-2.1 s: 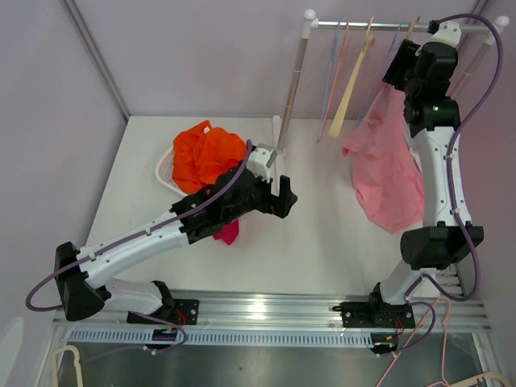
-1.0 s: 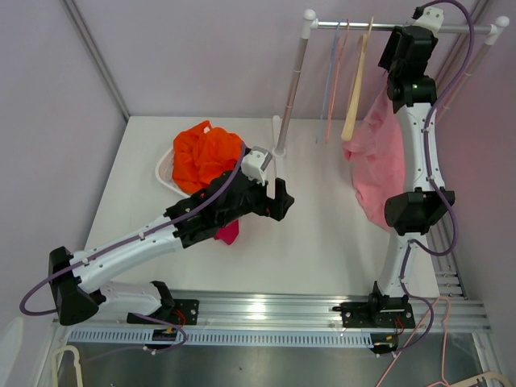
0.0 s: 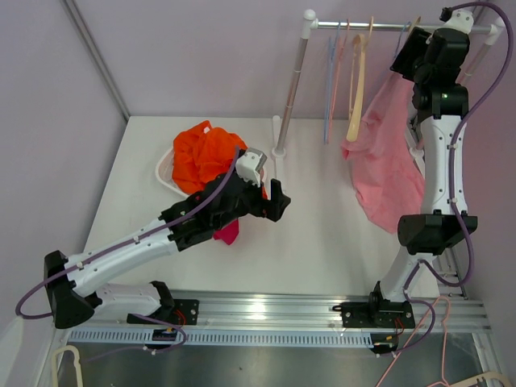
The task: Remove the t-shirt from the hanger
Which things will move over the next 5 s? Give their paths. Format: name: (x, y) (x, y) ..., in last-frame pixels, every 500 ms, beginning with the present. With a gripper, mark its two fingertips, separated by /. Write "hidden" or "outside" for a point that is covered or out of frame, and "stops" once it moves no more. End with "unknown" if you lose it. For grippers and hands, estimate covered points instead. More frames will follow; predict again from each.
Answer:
pink t-shirt: (390, 150) (390, 150) (392, 150) (393, 148) (394, 145) (382, 183) (373, 198) (371, 200) (359, 231) (347, 248) (329, 237)
beige plastic hanger: (406, 81) (406, 81) hidden hidden (427, 109) (411, 150) (393, 165) (386, 165) (376, 163) (373, 177) (390, 189)
blue wire hanger: (387, 84) (387, 84) (387, 84) (388, 84) (389, 83) (392, 76) (388, 73) (390, 75) (395, 76) stops
robot's left gripper: (262, 187)/(289, 199) (262, 188)/(289, 199) (263, 189)/(291, 201) (264, 191)/(291, 203) (259, 189)/(286, 202) (293, 219)/(310, 251) (341, 242)/(351, 280) (369, 240)/(372, 243) (360, 302)/(360, 302) (331, 318)/(331, 318) (263, 226)/(263, 226)
robot's right gripper: (399, 56)/(420, 64) (396, 57)/(416, 65) (402, 54)/(416, 59) (409, 53)/(409, 53) (426, 52)/(427, 52) (410, 132)/(410, 133) (391, 140)/(392, 140) (385, 141)/(385, 141) (373, 126)/(373, 127) (372, 147)/(372, 147) (393, 153)/(393, 153)

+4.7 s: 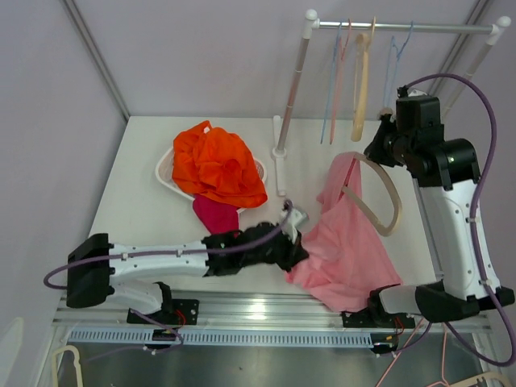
pink t-shirt: (345, 246) (318, 231) (276, 196) (248, 178) (221, 160) (223, 179) (226, 192) stops
beige plastic hanger: (374, 187) (401, 190) (405, 178) (409, 164) (413, 150) (406, 144) (401, 145) (406, 169) (428, 170) (432, 129) (404, 97)
blue wire hanger: (392, 77) (395, 81) (395, 79) (395, 77) (395, 75) (393, 75) (392, 76) (393, 79) (396, 81) (391, 82) (367, 82)
robot's left gripper: (308, 255)/(308, 255) (261, 184)/(261, 184) (199, 30)/(199, 30) (186, 4)/(186, 4) (189, 47)/(189, 47) (226, 184)/(226, 184) (218, 185)/(236, 168) (218, 183)/(239, 168) (214, 178)/(236, 164) (211, 177)/(235, 165) (210, 172)/(233, 160)
robot's right gripper: (370, 151)/(370, 151) (411, 152)/(412, 152) (425, 147)/(425, 147) (436, 119)/(436, 119) (434, 119)/(434, 119) (421, 109)/(421, 109) (407, 106)/(407, 106) (408, 135)/(408, 135) (446, 149)/(446, 149) (458, 88)/(458, 88) (409, 56)/(409, 56)

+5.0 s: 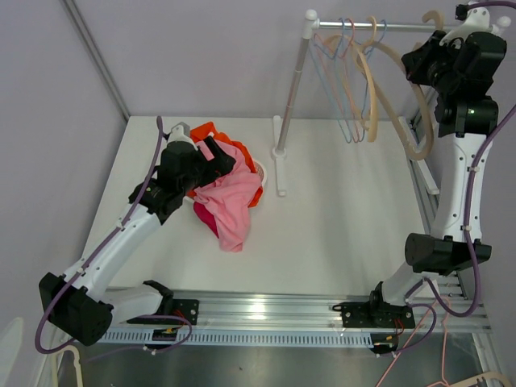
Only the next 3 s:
beige plastic hanger: (401, 95) (414, 89) (402, 81) (397, 80) (401, 81) stops
blue wire hanger: (365, 82) (376, 82) (379, 81) (374, 81) (370, 83) (380, 83) (389, 82)
robot's left gripper: (210, 172)/(233, 160) (210, 171)/(233, 159) (209, 164)/(233, 153) (211, 164)/(235, 152) (210, 163)/(234, 153) (206, 179)/(233, 171) (227, 207)/(256, 210)
robot's right gripper: (407, 57)/(407, 57) (425, 56)/(425, 56) (406, 44)/(406, 44) (395, 59)/(400, 60) (420, 72)/(444, 81) (380, 145)/(407, 152) (365, 178)/(393, 181)

